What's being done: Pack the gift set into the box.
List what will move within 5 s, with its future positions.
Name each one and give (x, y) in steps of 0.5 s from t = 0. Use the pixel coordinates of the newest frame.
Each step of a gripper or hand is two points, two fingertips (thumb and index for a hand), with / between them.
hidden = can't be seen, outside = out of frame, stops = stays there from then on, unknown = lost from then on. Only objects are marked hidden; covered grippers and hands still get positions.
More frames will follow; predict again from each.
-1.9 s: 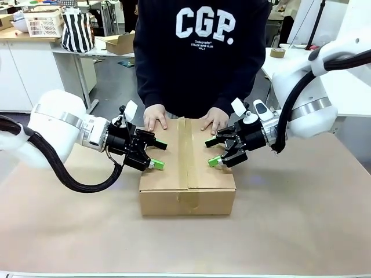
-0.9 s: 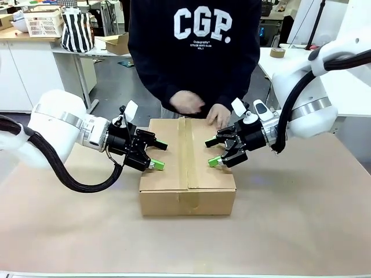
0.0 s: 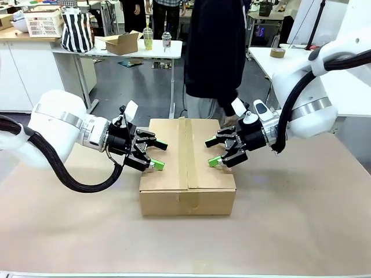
brown tape roll: (278, 53) (278, 53) (259, 49) (240, 45) (224, 46) (212, 54) (200, 62) (193, 66) (195, 66) (198, 67) (200, 69)
hand on the left: (235, 120)/(227, 128) outside outside outside (220, 34)/(232, 45) (209, 39)/(218, 48) (198, 44)/(204, 51) (190, 47)/(194, 52) (189, 48)/(190, 53) (189, 50)/(191, 55) (190, 52)/(193, 57)
hand on the right: outside (275, 47)/(282, 51) (258, 39)/(261, 46) (241, 31)/(240, 41) (226, 29)/(223, 41) (213, 36)/(214, 48) (201, 43)/(205, 55) (194, 46)/(199, 58) (194, 46)/(200, 55) (195, 47)/(202, 56) (196, 48)/(203, 58)

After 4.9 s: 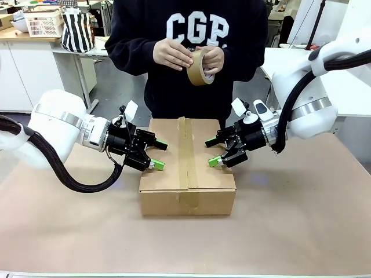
brown tape roll: (200, 68) (200, 72) (200, 76) (199, 80) (200, 81) (201, 81) (202, 80) (203, 79) (202, 81) (199, 86) (188, 87)
hand on the left: (190, 52)/(193, 56) (190, 55)/(194, 59) (191, 58)/(195, 63) (191, 61)/(197, 66) (194, 62)/(199, 63) (194, 62)/(199, 65) (194, 63)/(198, 67) (193, 63)/(195, 67) (191, 64)/(193, 69) (191, 72)/(192, 76) (190, 92)/(190, 98)
hand on the right: (197, 47)/(203, 57) (196, 52)/(203, 61) (196, 57)/(202, 64) (196, 61)/(202, 68) (198, 62)/(203, 69) (198, 61)/(202, 69) (197, 61)/(201, 69) (196, 61)/(202, 69) (194, 63)/(202, 72) (189, 71)/(201, 78) (184, 67)/(196, 80)

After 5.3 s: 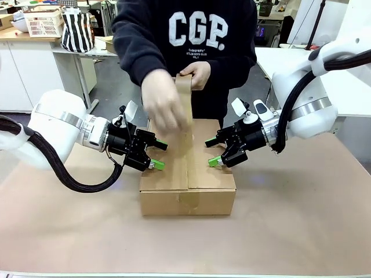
brown tape roll: (183, 92) (186, 107) (187, 111) (187, 113) (188, 114) (189, 110) (187, 100) (185, 93) (184, 100) (185, 108) (185, 112)
hand on the left: (185, 120)/(185, 129) (191, 190)/(194, 198) (192, 203)/(193, 211) (192, 203)/(191, 212) (195, 199)/(195, 215) (206, 185)/(201, 204) (207, 185)/(202, 207) (208, 185)/(203, 208) (207, 183)/(200, 206) (204, 168)/(195, 188) (198, 138)/(192, 150)
hand on the right: (181, 73)/(191, 85) (183, 92)/(194, 102) (183, 98)/(194, 107) (183, 99)/(194, 108) (184, 100)/(195, 110) (186, 98)/(197, 107) (185, 86)/(195, 95) (183, 81)/(192, 89) (182, 90)/(191, 97) (182, 98)/(191, 105) (183, 102)/(191, 109)

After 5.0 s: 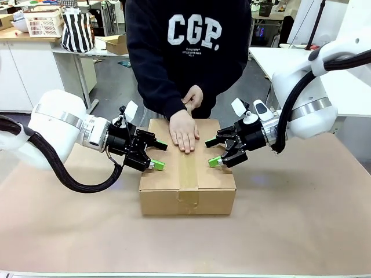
brown tape roll: (185, 112) (187, 113) (187, 114) (188, 114) (187, 114) (188, 115) (188, 116) (189, 117) (191, 116) (196, 114) (200, 111)
hand on the left: (198, 138)/(192, 150) (194, 115)/(196, 124) (201, 112)/(219, 122) (200, 112)/(215, 121) (198, 111)/(212, 118) (200, 112)/(213, 120) (200, 112)/(215, 120) (200, 113)/(217, 121) (201, 113)/(218, 121) stops
hand on the right: (183, 102)/(191, 109) (184, 104)/(192, 110) (185, 105)/(193, 112) (188, 106)/(199, 111) (189, 106)/(199, 111) (190, 107)/(199, 112) (190, 108)/(199, 114) (191, 110)/(199, 115) (194, 109)/(201, 115) (198, 108)/(203, 113) (203, 107)/(205, 110)

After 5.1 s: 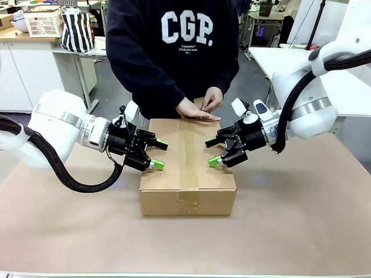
brown tape roll: (201, 111) (208, 109) (215, 107) (215, 106) (209, 106) (208, 108) (213, 114) hidden hidden hidden hidden
hand on the left: (202, 114)/(220, 119) (191, 117)/(202, 122) (189, 119)/(195, 124) (196, 117)/(196, 125) (196, 105)/(196, 115) (179, 104)/(180, 114) (153, 117)/(151, 123) (141, 124)/(137, 129) stops
hand on the right: (203, 107)/(205, 110) (210, 104)/(209, 108) (216, 103)/(214, 106) (215, 103)/(216, 108) (213, 103)/(215, 112) (213, 102)/(216, 111) (216, 107)/(220, 115) (220, 118)/(225, 124) (225, 129)/(229, 133) stops
robot's left gripper: (164, 167)/(168, 148) (164, 167)/(168, 148) (164, 167)/(168, 148) (164, 167)/(168, 148) (164, 167)/(168, 148) (164, 167)/(168, 148) (164, 167)/(168, 148) (162, 164)/(166, 146) (112, 148)/(124, 147) (41, 113)/(62, 125) (34, 121)/(55, 134)
robot's right gripper: (206, 147)/(209, 163) (206, 147)/(209, 163) (206, 147)/(209, 163) (206, 147)/(209, 163) (206, 147)/(209, 163) (206, 147)/(209, 163) (206, 147)/(209, 163) (205, 144)/(208, 159) (237, 141)/(242, 142) (305, 141)/(306, 132) (313, 138)/(315, 127)

